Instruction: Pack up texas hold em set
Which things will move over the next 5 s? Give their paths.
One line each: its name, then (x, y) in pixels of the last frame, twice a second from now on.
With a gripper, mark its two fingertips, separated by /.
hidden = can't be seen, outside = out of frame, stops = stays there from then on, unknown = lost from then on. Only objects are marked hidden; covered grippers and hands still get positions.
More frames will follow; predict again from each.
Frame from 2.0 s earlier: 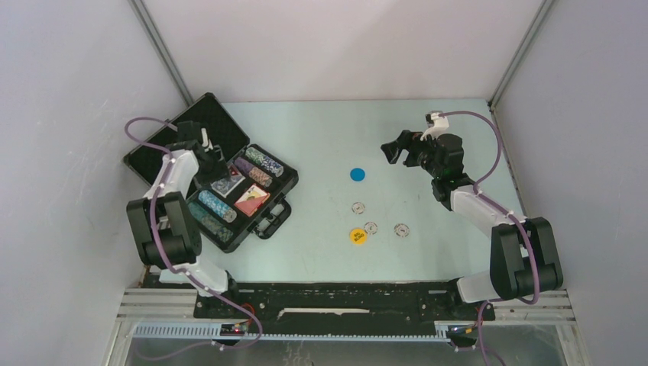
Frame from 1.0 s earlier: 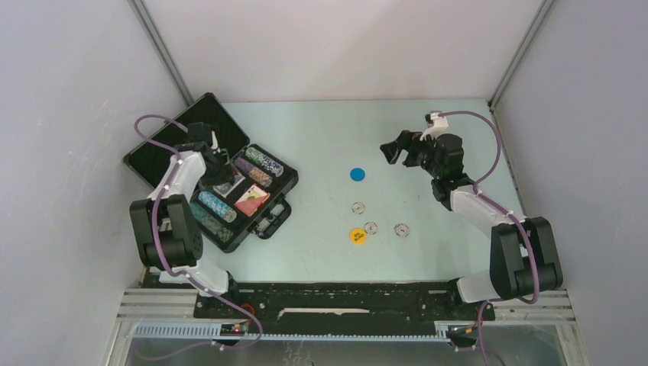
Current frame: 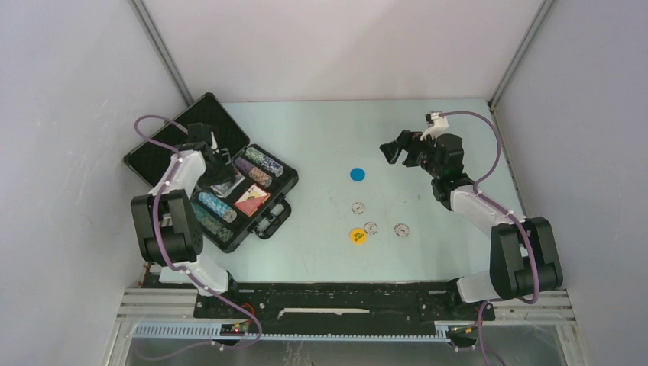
yellow big blind button: (357, 237) (357, 237) (357, 237) (357, 237) hidden (357, 237) (357, 236) (356, 236) (295, 208) (257, 191) (253, 195)
robot's left gripper: (210, 190)/(231, 183) (236, 159)/(266, 158) (326, 230)/(350, 247) (354, 229)/(376, 246) (349, 231)/(371, 246) (351, 230)/(369, 241) (350, 231)/(366, 241) (352, 231)/(364, 239) (317, 194)/(331, 198) (246, 192)/(261, 191) (247, 194)/(261, 194)

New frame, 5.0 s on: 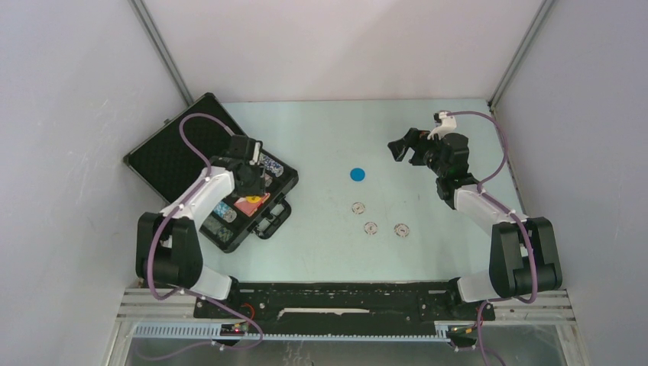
robot's left gripper: (247, 195)/(261, 194) (248, 196)/(263, 195) (238, 179)/(267, 177) (306, 168)/(332, 174) (346, 164)/(370, 172) (348, 172)/(370, 179) (350, 173)/(370, 179) (353, 173)/(366, 177) (353, 166)/(366, 170) (343, 168)/(366, 174) (345, 174)/(365, 179)

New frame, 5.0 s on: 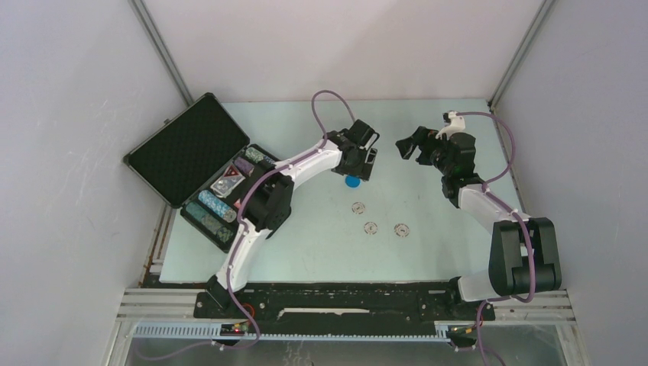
blue round button: (352, 181) (352, 181) (352, 181) (352, 181) (336, 183) (319, 185) (300, 188) (267, 202) (242, 211) stops
robot's left gripper: (345, 173)/(365, 178) (344, 179)/(363, 183) (344, 177)/(362, 181) (347, 178)/(361, 181) (345, 181)/(358, 184) (342, 175)/(355, 178) (294, 184)/(308, 186) (235, 210)/(250, 208) (236, 208)/(250, 206) (237, 206)/(251, 204) (235, 204)/(254, 202)

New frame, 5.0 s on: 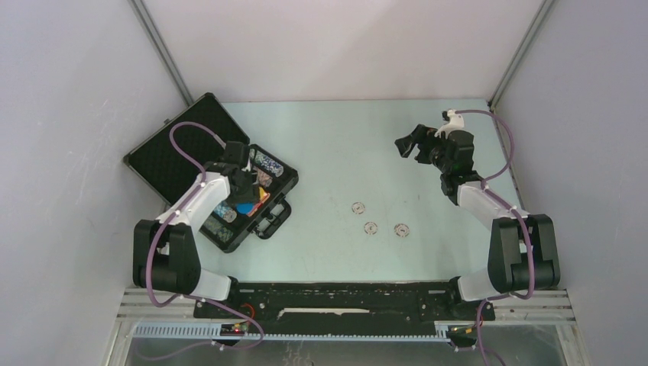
robot's left gripper: (236, 204)/(254, 202) (229, 194)/(257, 190) (227, 177)/(256, 177) (237, 177)/(265, 182) (245, 180)/(272, 187) (249, 170)/(275, 176) (270, 122)/(297, 127) (254, 132)/(284, 137) (249, 130)/(280, 137) stops
robot's right gripper: (397, 141)/(417, 145) (390, 142)/(412, 145) (363, 191)/(390, 184) (401, 209)/(424, 219) (380, 222)/(407, 226) (359, 226)/(385, 223) (360, 226)/(384, 220) (359, 230)/(377, 224) (355, 231)/(371, 224) stops

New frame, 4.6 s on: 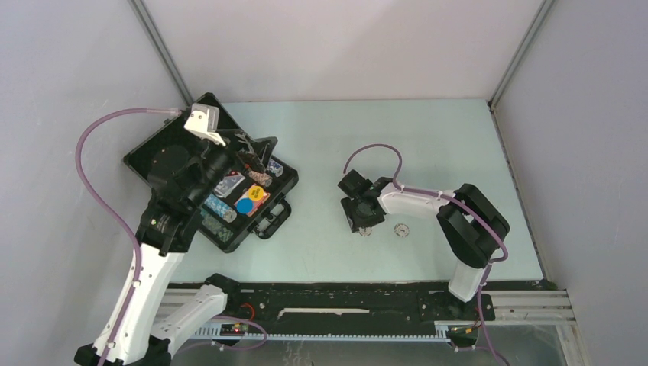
white poker chip: (364, 230) (367, 230) (370, 231) (378, 231) (392, 230) (402, 230) stops
robot's right gripper: (356, 231)/(370, 226) (357, 232)/(370, 227) (361, 232)/(371, 228) (380, 227)/(391, 224) (398, 227)/(409, 226) (396, 227)/(411, 226) (376, 220)/(396, 216) (352, 215)/(373, 211) (348, 209)/(365, 206) stops

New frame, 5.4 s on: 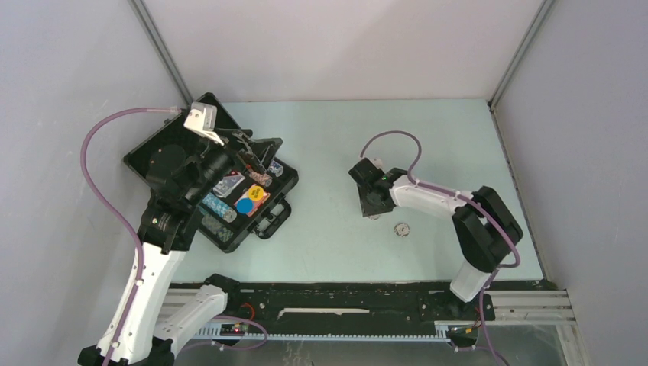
white poker chip: (374, 213) (394, 224) (402, 228) (402, 228) (402, 228) (402, 228) (402, 228) (402, 228) (402, 228) (401, 227) (398, 224)
robot's right gripper: (370, 213)/(381, 211) (395, 224)/(408, 223) (397, 226)/(411, 225) (394, 227)/(413, 227) (395, 214)/(421, 226) (404, 209)/(421, 232) (403, 214)/(416, 236) (400, 219)/(411, 239) (399, 220)/(409, 239) (396, 221)/(406, 236) (394, 223)/(401, 233)

